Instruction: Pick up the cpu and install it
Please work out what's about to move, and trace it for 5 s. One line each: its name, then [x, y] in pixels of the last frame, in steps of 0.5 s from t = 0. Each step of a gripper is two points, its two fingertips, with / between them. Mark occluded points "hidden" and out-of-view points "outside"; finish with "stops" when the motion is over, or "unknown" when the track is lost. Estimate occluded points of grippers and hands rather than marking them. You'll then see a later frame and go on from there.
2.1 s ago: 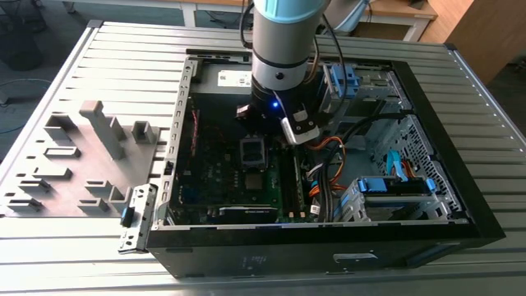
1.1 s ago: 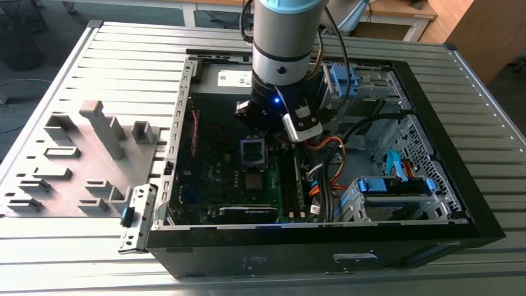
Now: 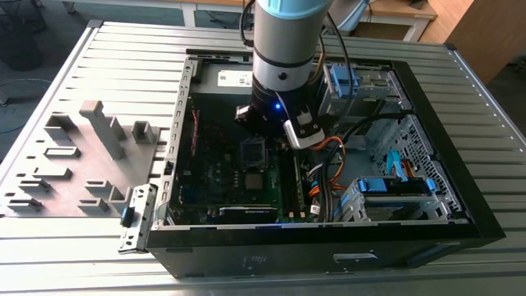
metal CPU socket load plate: [252, 153] [252, 154] [252, 155] [252, 157] [252, 158] [252, 159] [252, 160] [252, 162] stops
gripper: [271, 144]/[270, 144] [271, 146]/[271, 146] [271, 149]/[271, 149] [271, 151]/[271, 151] [271, 154]/[271, 154] [271, 156]/[271, 156] [271, 159]/[271, 159] [271, 162]/[271, 162] [271, 165]/[271, 165] [272, 168]/[271, 168] [271, 171]/[271, 171]

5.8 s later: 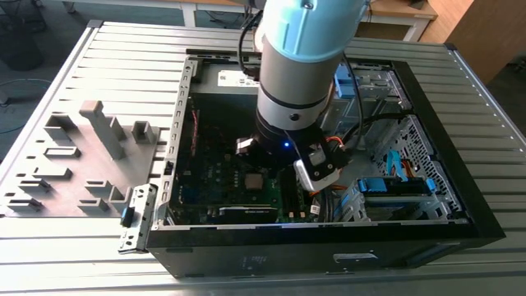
metal CPU socket load plate: [253, 168] [253, 173] [254, 178] stops
gripper: [273, 173]/[272, 173] [276, 174]/[276, 174] [277, 174]/[276, 174] [276, 174]/[276, 174] [276, 174]/[276, 174] [276, 174]/[276, 174] [276, 174]/[275, 174] [275, 171]/[275, 171] [273, 169]/[272, 169] [264, 169]/[264, 169] [259, 170]/[258, 170]

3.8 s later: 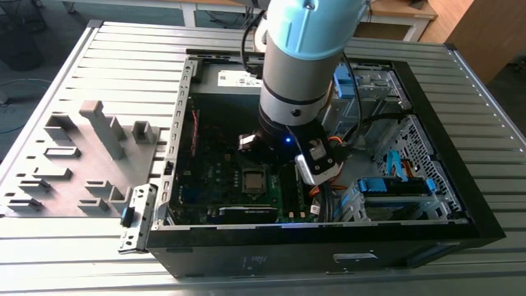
gripper: [274, 170]/[274, 170] [268, 169]/[268, 169] [260, 170]/[260, 170] [258, 170]/[257, 170] stops

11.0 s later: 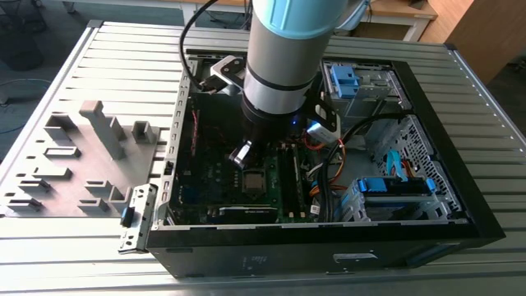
gripper: [257, 164]/[257, 164] [258, 161]/[257, 161] [259, 161]/[259, 161] [263, 160]/[263, 160] [266, 157]/[266, 158] [268, 154]/[267, 154] [270, 151]/[270, 152] [274, 150]/[274, 150] [275, 147]/[275, 147] [278, 144]/[278, 144] [280, 142]/[280, 142]

